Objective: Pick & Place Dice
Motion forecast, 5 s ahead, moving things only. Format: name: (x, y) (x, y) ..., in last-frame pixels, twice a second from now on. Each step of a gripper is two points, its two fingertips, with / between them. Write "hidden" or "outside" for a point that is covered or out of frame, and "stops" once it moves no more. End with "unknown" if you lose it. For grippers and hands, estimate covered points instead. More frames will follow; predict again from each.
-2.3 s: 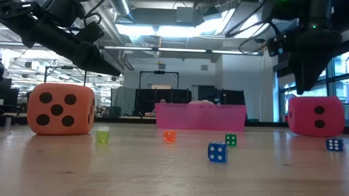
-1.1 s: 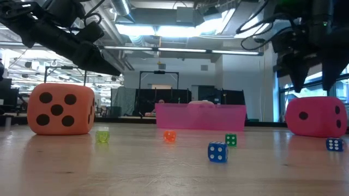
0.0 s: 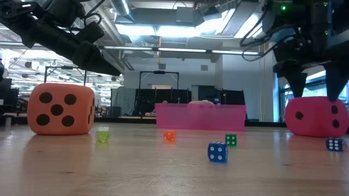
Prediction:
large hot pink foam die: (316, 117) (316, 117) (315, 116) (309, 115) (286, 100) (238, 71) (194, 63) (183, 79) (181, 91) stops
robot's left gripper: (120, 73)/(121, 72) (120, 73)/(121, 72) (120, 73)/(121, 72) (120, 73)/(121, 72) (120, 73)/(121, 72) (120, 73)/(121, 72) (120, 73)/(121, 72) (120, 72)/(121, 71) (121, 70)/(123, 68) (126, 54)/(131, 44) (123, 55)/(132, 46)
robot's right gripper: (334, 100)/(299, 100) (332, 109)/(301, 107) (325, 109)/(305, 107) (308, 109)/(298, 107) (290, 98)/(282, 100) (223, 51)/(217, 58) (198, 74)/(197, 72) (183, 74)/(184, 73) (179, 89)/(180, 87) stops

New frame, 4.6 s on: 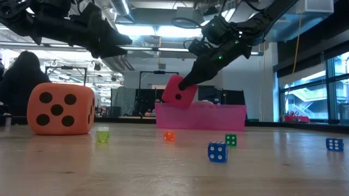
robot's left gripper: (126, 51)/(131, 41) (125, 57)/(133, 48) (156, 56)/(160, 53) (179, 70)/(179, 70) (189, 70)/(189, 70) (185, 77)/(185, 77) stops
robot's right gripper: (179, 87)/(180, 87) (179, 87)/(180, 88) (180, 87)/(181, 89) (179, 87)/(180, 88) (179, 86)/(180, 88) (177, 84)/(178, 85) (174, 81)/(176, 81) (174, 82)/(176, 82) (175, 85)/(179, 83) (175, 84)/(178, 83) (175, 84)/(176, 81)

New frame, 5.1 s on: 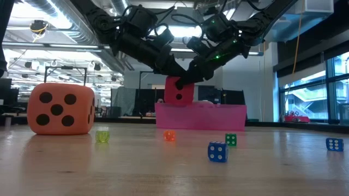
large hot pink foam die: (179, 91) (178, 93) (177, 94) (176, 97) (173, 114) stops
robot's left gripper: (186, 76)/(186, 76) (183, 83)/(183, 83) (182, 84)/(182, 84) (179, 89)/(179, 89) (175, 92)/(175, 92) (175, 84)/(175, 84) (165, 56)/(165, 56) (147, 35)/(147, 35) (145, 35)/(145, 35) (153, 43)/(153, 43) (155, 39)/(155, 39)
robot's right gripper: (175, 83)/(176, 81) (174, 83)/(176, 82) (174, 84)/(175, 81) (174, 85)/(179, 85) (175, 86)/(180, 86) (177, 88)/(182, 89) (179, 81)/(187, 83) (223, 68)/(224, 73) (309, 57)/(302, 75) outside outside

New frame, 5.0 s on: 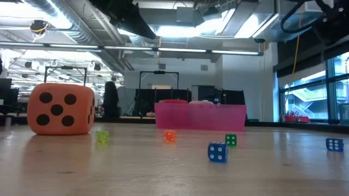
large orange foam die: hidden hidden hidden hidden (304, 84) (232, 72) (200, 78) (202, 89) (201, 94) stops
robot's left gripper: (155, 39)/(155, 39) (155, 39)/(155, 39) (155, 40)/(155, 40) (155, 40)/(155, 40) (155, 40)/(155, 40) (155, 39)/(155, 39) (186, 40)/(186, 40) (194, 67)/(194, 67) (192, 78)/(192, 78) (187, 87)/(187, 87) (197, 72)/(197, 72)
robot's right gripper: outside outside outside outside (334, 71)/(326, 83) (215, 62)/(221, 59) (201, 74)/(207, 70) (198, 91)/(201, 82) (200, 90)/(202, 81) (200, 88)/(201, 84) (194, 84)/(197, 80)

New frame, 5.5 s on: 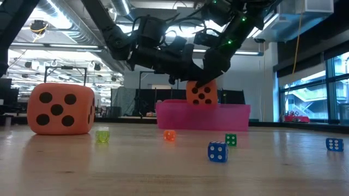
large hot pink foam die: (175, 114) (172, 114) (169, 114) stops
large orange foam die: (202, 93) (198, 103) (194, 112) (193, 114) (193, 114) (193, 114) (191, 114) stops
translucent pink plastic bin: (203, 117) (198, 117) (194, 117) (193, 117) stops
robot's left gripper: (199, 85)/(199, 85) (193, 98)/(193, 97) (193, 84)/(193, 84) (160, 86)/(160, 86) (163, 107)/(163, 107) (165, 105)/(165, 105) (164, 111)/(164, 111) (165, 104)/(165, 104) (139, 79)/(139, 79) (116, 79)/(116, 73) (105, 83)/(104, 75)
robot's right gripper: (197, 86)/(200, 82) (196, 82)/(198, 80) (208, 83)/(210, 78) (210, 64)/(214, 64) (209, 96)/(215, 91) (210, 101)/(215, 97) (211, 101)/(215, 97) (210, 100)/(213, 98) (200, 93)/(203, 92) (180, 78)/(183, 79) (178, 74)/(177, 75)

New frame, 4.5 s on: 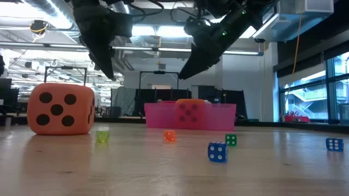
robot's left gripper: (116, 79)/(116, 73) (105, 83)/(104, 75) (106, 83)/(105, 77) (127, 75)/(128, 70) (118, 84)/(119, 79) (115, 97)/(108, 94) (113, 75)/(112, 66) (99, 69)/(89, 58) (87, 79)/(75, 75) (83, 66)/(70, 52) (84, 85)/(66, 68)
robot's right gripper: (180, 78)/(183, 79) (178, 74)/(177, 75) (177, 71)/(175, 73) (177, 71)/(176, 74) (177, 71)/(176, 74) (177, 71)/(176, 74) (178, 72)/(177, 75) (178, 73)/(177, 76) (180, 74)/(178, 77) stops

